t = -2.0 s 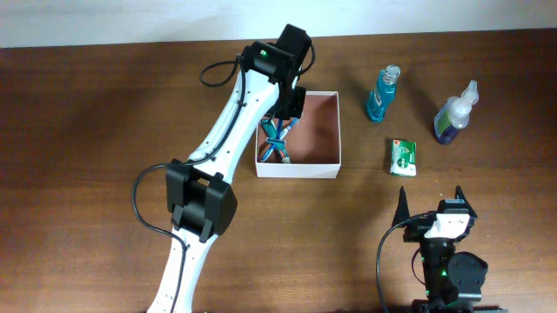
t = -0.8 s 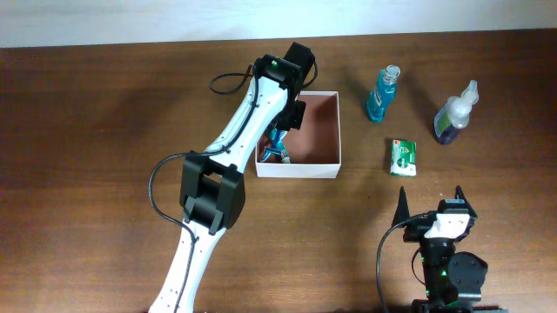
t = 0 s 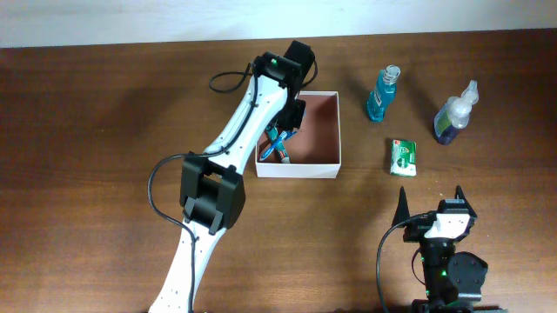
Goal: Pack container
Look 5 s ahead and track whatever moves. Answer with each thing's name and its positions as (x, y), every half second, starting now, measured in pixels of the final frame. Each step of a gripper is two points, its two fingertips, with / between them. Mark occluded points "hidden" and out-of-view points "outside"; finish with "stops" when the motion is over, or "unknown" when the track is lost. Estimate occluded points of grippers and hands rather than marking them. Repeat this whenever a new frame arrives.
robot's left gripper: (277, 123)/(287, 125) (279, 109)/(289, 111) (272, 85)/(287, 88) (216, 67)/(239, 67) (132, 60)/(165, 53) (96, 79)/(133, 67) (105, 99)/(147, 86) (111, 100)/(151, 87) (113, 105)/(154, 93) stops

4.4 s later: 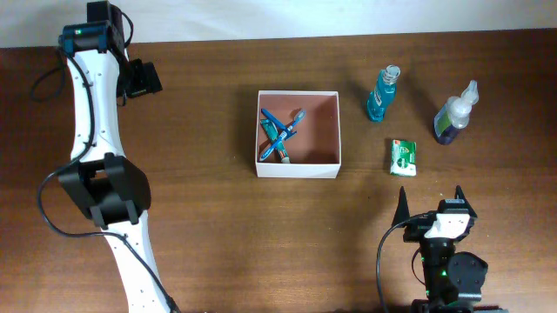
robot's right gripper: (403, 189)/(450, 188) (403, 187)/(451, 187) (380, 193)/(428, 174) (389, 188)/(442, 167) (407, 127)/(458, 118) (396, 146)/(440, 146) (391, 142)/(432, 142) (388, 150)/(428, 151) (388, 154)/(427, 157) stops

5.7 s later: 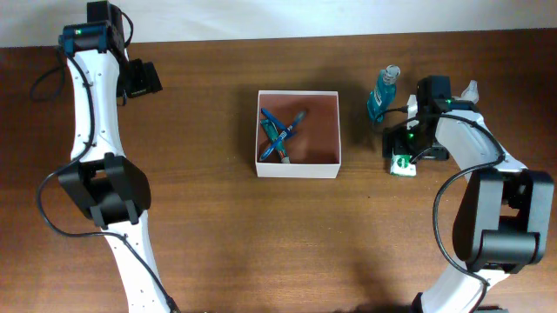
green and white packet: (403, 157) (403, 157) (403, 157) (403, 157) (403, 158) (404, 159) (405, 160) (395, 148) (362, 133) (306, 125) (284, 139)
robot's right gripper: (386, 152)/(424, 154) (385, 156)/(422, 158) (385, 154)/(422, 157) (386, 154)/(421, 156) (385, 161)/(420, 163) (394, 161)/(410, 162) (395, 163)/(412, 164) (394, 144)/(411, 146) (345, 141)/(359, 143) (293, 118)/(309, 116) (286, 111)/(303, 107)

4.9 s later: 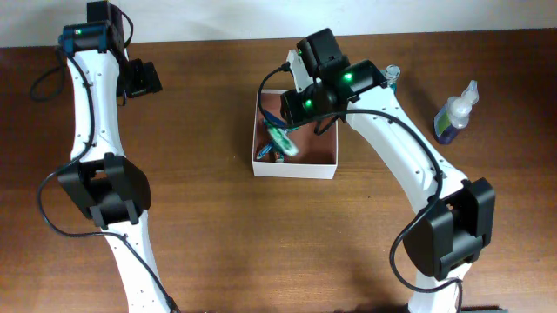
robot's right gripper: (284, 113)/(300, 109) (292, 109)/(309, 106) (292, 127)/(311, 121) (280, 143)/(296, 136) (277, 153)/(293, 143) (281, 150)/(289, 145) (279, 144)/(286, 140) (272, 130)/(280, 128) (273, 105)/(286, 103) (347, 47)/(372, 47) (379, 48)/(406, 52)

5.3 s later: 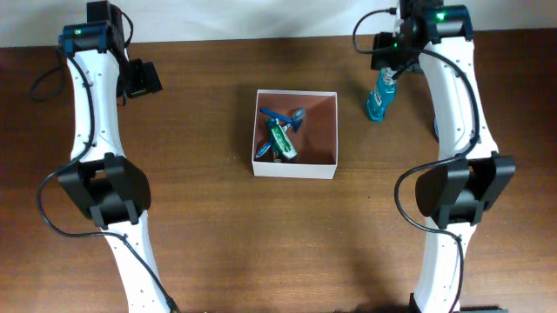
teal mouthwash bottle: (382, 94) (382, 94) (382, 94) (381, 94) (375, 88) (356, 85) (327, 91) (328, 104) (325, 108) stops
robot's right gripper: (376, 64)/(404, 66) (371, 94)/(397, 94) (373, 88)/(393, 88) (377, 86)/(389, 86) (380, 79)/(389, 79) (362, 69)/(372, 70) (319, 81)/(329, 81) (323, 94)/(333, 94) (318, 99)/(328, 100) (314, 102)/(330, 102) (313, 105)/(335, 104)

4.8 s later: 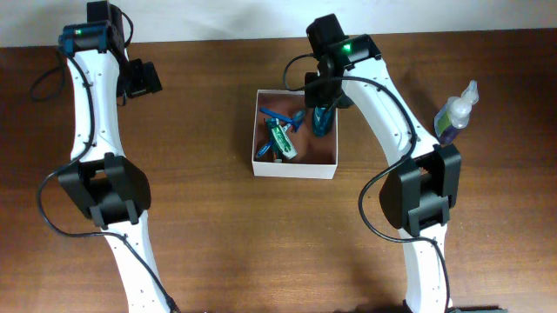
clear pump bottle with purple liquid: (454, 116) (454, 116) hidden (454, 116) (454, 116) (454, 116) (454, 116) (454, 116) (454, 116) (453, 117) (446, 124)
robot's right gripper: (312, 102)/(331, 102) (316, 72)/(340, 71) (399, 50)/(428, 56) (469, 75)/(496, 88) (467, 87)/(492, 98) (461, 84)/(486, 93) (456, 92)/(481, 101) (456, 96)/(474, 103) (455, 99)/(470, 105) (457, 100)/(468, 104) (449, 108)/(459, 112)

